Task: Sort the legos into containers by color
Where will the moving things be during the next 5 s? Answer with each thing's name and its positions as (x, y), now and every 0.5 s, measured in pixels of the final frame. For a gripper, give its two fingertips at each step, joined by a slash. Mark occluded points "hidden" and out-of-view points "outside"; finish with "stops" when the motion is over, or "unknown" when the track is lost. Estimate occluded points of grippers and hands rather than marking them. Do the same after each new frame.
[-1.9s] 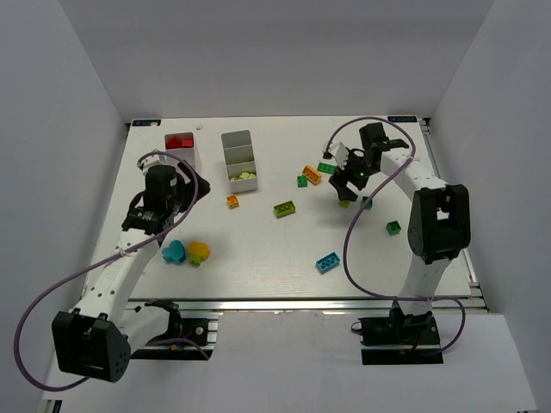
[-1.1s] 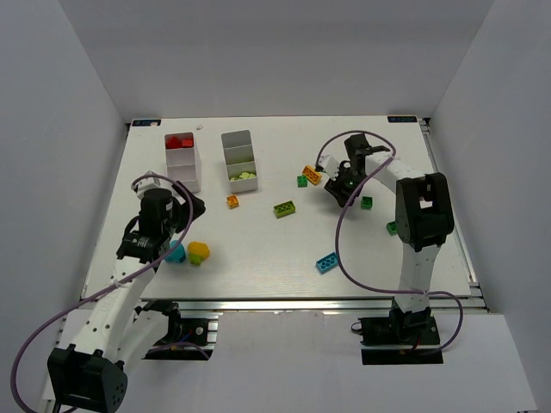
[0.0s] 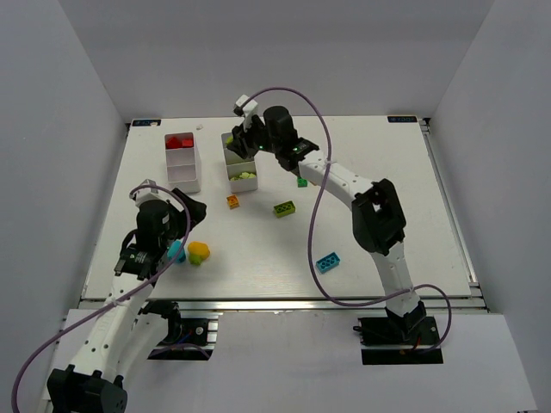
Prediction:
small lime brick: (230, 141) hidden hidden (245, 160) (245, 160) (245, 160) (245, 160) (245, 160) hidden hidden hidden
long lime brick: (284, 209) (284, 209) (284, 209) (284, 209) hidden (284, 209) (284, 209) (283, 210) (255, 174) hidden hidden
robot's left gripper: (184, 220)/(204, 205) (184, 226)/(203, 211) (185, 227)/(204, 212) (217, 216)/(224, 213) (291, 208)/(308, 218) (290, 199)/(303, 214) (285, 198)/(296, 212) (286, 202)/(292, 209) (261, 149)/(270, 154) (254, 148)/(260, 156) (245, 148)/(250, 156)
robot's right gripper: (229, 146)/(235, 139) (232, 147)/(239, 142) (231, 154)/(243, 146) (238, 157)/(246, 146) (330, 169)/(339, 151) (349, 185)/(358, 169) stops

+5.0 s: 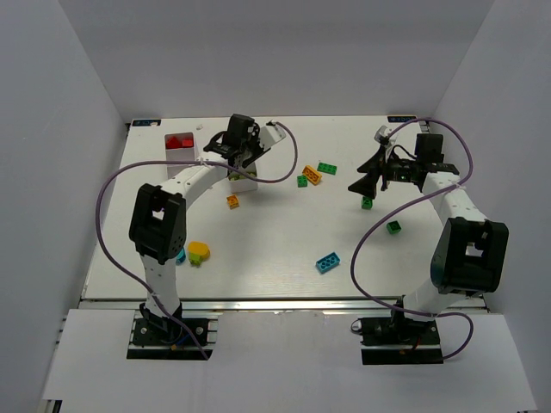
small green brick: (367, 203) (367, 203) (367, 203) (367, 203) hidden hidden hidden hidden (237, 123) hidden hidden
robot's left gripper: (246, 147)/(251, 155) (243, 145)/(249, 154) (241, 146)/(249, 157) (225, 144)/(251, 152) (214, 199)/(239, 193) (209, 204)/(233, 194) (206, 209)/(229, 198) (203, 212)/(227, 200) (194, 215)/(216, 201) (191, 223)/(212, 207) (189, 226)/(209, 210)
robot's right gripper: (348, 187)/(357, 170) (348, 186)/(357, 170) (348, 186)/(357, 170) (348, 185)/(362, 170) (365, 204)/(372, 185) (366, 206)/(367, 188) (365, 204)/(366, 197) (303, 174)/(305, 165) (235, 127)/(241, 120) (231, 133)/(239, 129) (231, 140)/(241, 135)

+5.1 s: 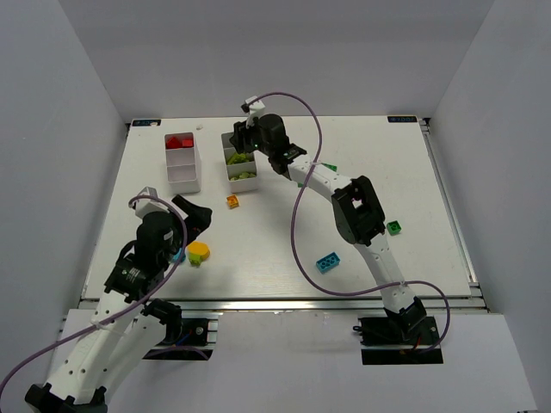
robot's left gripper: (189, 226)/(209, 209) (195, 221)/(210, 208) (247, 208)/(263, 203) (285, 183)/(306, 182) (291, 186)/(311, 186) (291, 180)/(308, 180) (293, 182)/(302, 182) (277, 138)/(288, 137) (232, 133)/(241, 130) stops
robot's right gripper: (230, 140)/(241, 134) (226, 143)/(244, 132) (312, 121)/(316, 116) (365, 162)/(378, 155) (367, 161)/(381, 153) (367, 160)/(382, 152) (366, 164)/(381, 156) (364, 169)/(377, 160) (360, 172)/(360, 172) (359, 174)/(361, 173) (360, 172)/(363, 169)

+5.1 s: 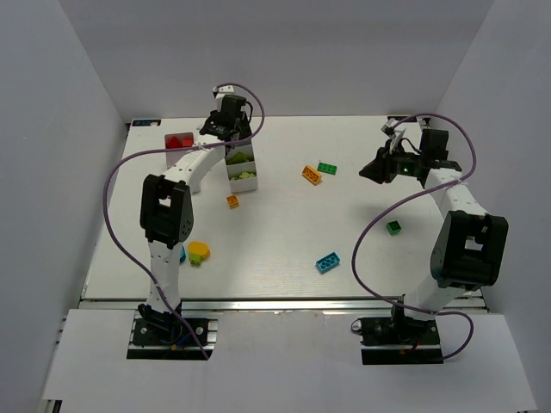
small green brick: (393, 228) (393, 228) (393, 228) (392, 226) (332, 189) hidden hidden (233, 133) (234, 136) (235, 140) (237, 143)
robot's left gripper: (228, 133)/(243, 130) (226, 144)/(239, 140) (205, 174)/(228, 166) (200, 189)/(222, 179) (195, 194)/(216, 184) (189, 202)/(210, 191) (184, 210)/(205, 198) (182, 214)/(201, 201) stops
robot's right gripper: (360, 172)/(363, 169) (374, 185)/(392, 172) (387, 228)/(408, 219) (387, 230)/(395, 227) (331, 188)/(336, 181) (247, 142)/(252, 135) (225, 139)/(233, 135) (231, 135)/(239, 132) (229, 133)/(237, 130) (224, 135)/(242, 127) (248, 142)/(262, 131)

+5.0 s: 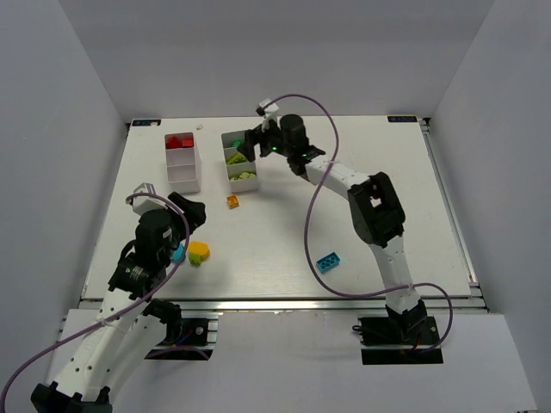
long green brick: hidden (327, 168) (327, 168) (327, 168) (326, 178) (324, 193) hidden hidden hidden hidden (236, 142)
robot's left gripper: (182, 217)/(202, 203) (186, 215)/(206, 202) (188, 215)/(208, 202) (189, 217)/(208, 204) (190, 217)/(209, 204) (190, 217)/(209, 204) (190, 218)/(209, 205) (187, 220)/(205, 206) (186, 224)/(204, 210) (185, 224)/(203, 210) (196, 234)/(198, 231)
robot's right gripper: (239, 146)/(256, 134) (335, 148)/(346, 131) (334, 179)/(338, 160) (328, 174)/(331, 156) (327, 182)/(327, 174) (327, 198)/(326, 190) (289, 184)/(289, 176) (235, 146)/(238, 137) (234, 134)/(237, 126) (233, 146)/(240, 128) (243, 142)/(253, 117)

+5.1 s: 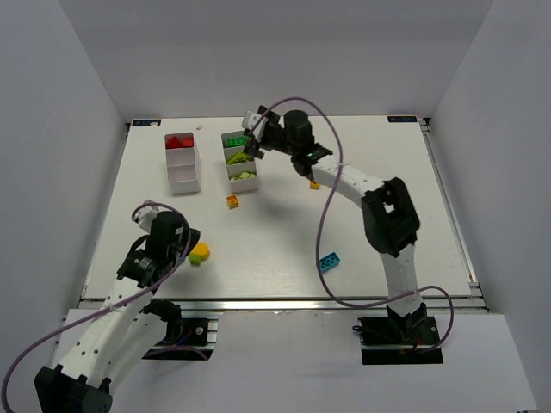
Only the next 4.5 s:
yellow and lime rounded piece: (198, 253) (198, 253) (198, 253) (200, 252) (206, 248) (211, 246) (213, 245) (215, 245) hidden (230, 228)
robot's left gripper: (196, 234)/(198, 231) (191, 265)/(208, 247) (190, 259)/(214, 249) (188, 258)/(212, 255) (197, 250)/(217, 247) (204, 251)/(223, 242) (205, 257)/(229, 247) (207, 257)/(228, 252) (210, 247)/(221, 245) (234, 235)/(243, 233)
robot's right gripper: (243, 141)/(253, 117) (279, 175)/(281, 164) (292, 171)/(295, 160) (296, 165)/(300, 154) (298, 164)/(303, 153) (299, 163)/(304, 153) (299, 164)/(303, 154) (299, 164)/(303, 153) (299, 164)/(303, 153) (288, 183)/(290, 174)

